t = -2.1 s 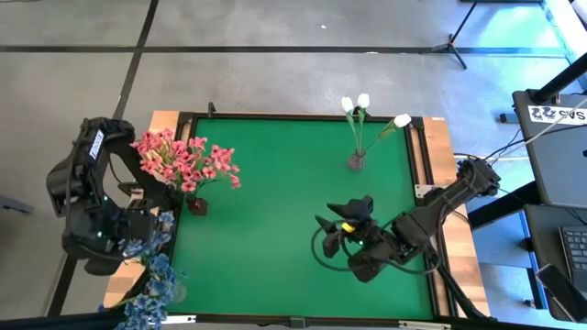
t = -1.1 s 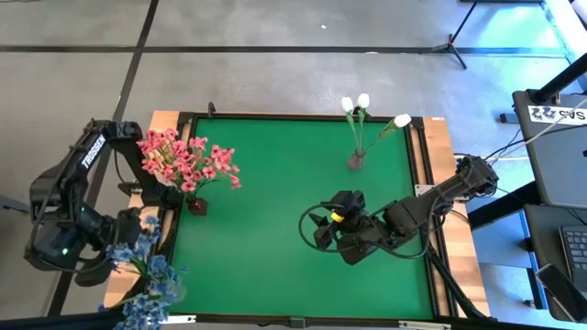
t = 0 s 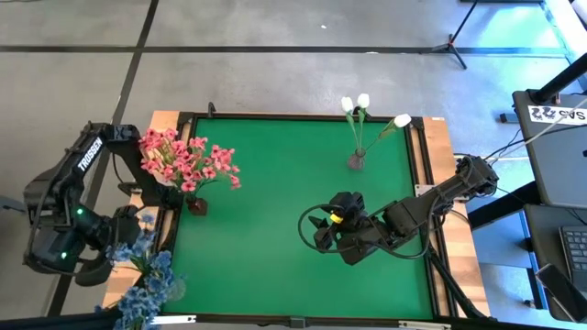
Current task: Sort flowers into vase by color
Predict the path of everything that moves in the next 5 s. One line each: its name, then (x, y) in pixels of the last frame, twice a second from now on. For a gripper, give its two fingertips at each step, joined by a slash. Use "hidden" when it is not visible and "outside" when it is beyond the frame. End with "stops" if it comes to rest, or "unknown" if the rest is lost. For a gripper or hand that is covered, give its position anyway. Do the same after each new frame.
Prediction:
blue flower sprig: (139, 254) (142, 254) (144, 253) (149, 254) (150, 257) (142, 259) (154, 258) (160, 258) (159, 260) (153, 267) (151, 272)
robot's left gripper: (138, 259)/(138, 259) (147, 257)/(147, 258) (142, 259)/(142, 259) (148, 258)/(148, 258) (148, 261)/(147, 261) (134, 262)/(134, 263) (148, 258)/(148, 258) (155, 255)/(155, 255) (154, 255)/(154, 255) (148, 270)/(147, 272) (133, 275)/(130, 286)

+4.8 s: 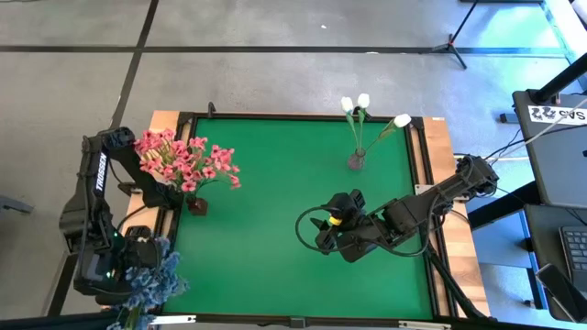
robot's left gripper: (143, 273)/(141, 280) (123, 273)/(119, 286) (99, 269)/(96, 279) (165, 234)/(158, 240) (187, 165)/(183, 172) (177, 122)/(173, 131) (176, 123)/(172, 136) (133, 162)/(127, 176) (120, 215)/(110, 222) (104, 231)/(94, 233) (122, 235)/(111, 236)
robot's right gripper: (311, 218)/(322, 207) (308, 219)/(319, 204) (308, 225)/(319, 205) (285, 222)/(294, 200) (280, 190)/(282, 164) (289, 141)/(293, 119) (310, 99)/(314, 90) (359, 88)/(362, 80) (399, 106)/(401, 100) (406, 129)/(408, 126) (398, 144)/(399, 141)

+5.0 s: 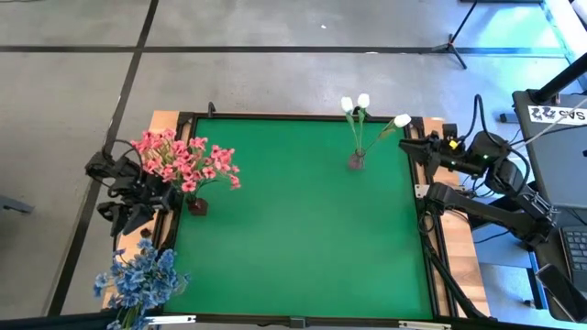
robot's left gripper: (122, 235)/(111, 236) (137, 239)/(127, 241) (157, 244)/(145, 246) (167, 245)/(155, 248) (170, 245)/(158, 248) (178, 244)/(168, 249) (202, 232)/(193, 239) stops
robot's right gripper: (398, 144)/(399, 141) (393, 153)/(392, 152) (381, 141)/(382, 140) (382, 147)/(383, 146) (384, 142)/(385, 142) (366, 184)/(366, 182) (363, 192)/(363, 190) (362, 199)/(362, 198) stops

